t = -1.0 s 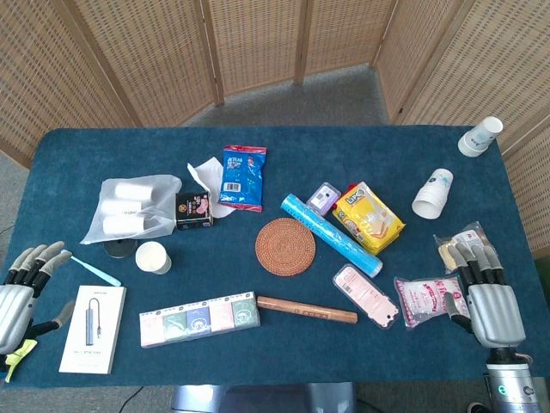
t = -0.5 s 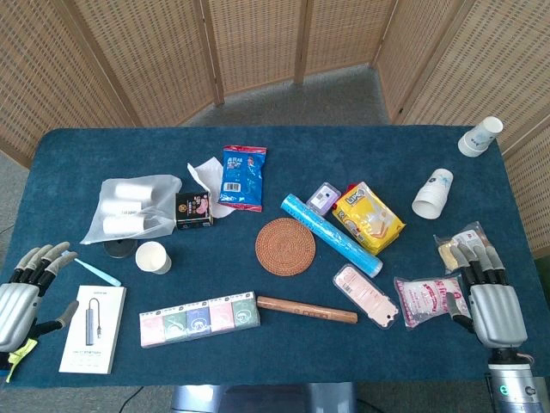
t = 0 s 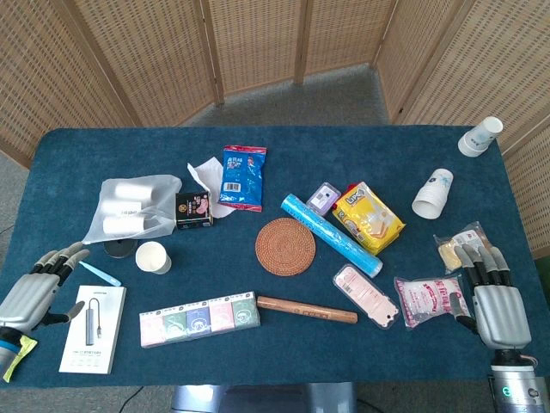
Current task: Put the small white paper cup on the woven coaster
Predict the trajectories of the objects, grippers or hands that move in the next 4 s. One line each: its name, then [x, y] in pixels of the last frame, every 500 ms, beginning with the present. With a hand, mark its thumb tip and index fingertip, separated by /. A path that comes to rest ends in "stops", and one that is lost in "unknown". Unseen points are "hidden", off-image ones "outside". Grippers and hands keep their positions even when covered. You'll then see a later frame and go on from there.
small white paper cup: [154, 258] [154, 258] [154, 258] [153, 261] [174, 244] [239, 237] [267, 240] [281, 239] [281, 239]
left robot hand: [82, 303]/[88, 251] [119, 284]/[125, 237] [150, 277]/[160, 229] [154, 274]/[164, 248] [174, 256]/[185, 230] [238, 250]/[250, 225] [264, 252]/[278, 226] [279, 255]/[297, 220] [264, 242]/[283, 199]
right robot hand: [453, 293]/[456, 247] [455, 294]/[460, 248] [455, 296]/[459, 250] [455, 296]/[459, 250] [450, 295]/[453, 250] [449, 302]/[452, 256] [465, 306]/[470, 259] [474, 308]/[481, 260] [474, 303]/[481, 256]

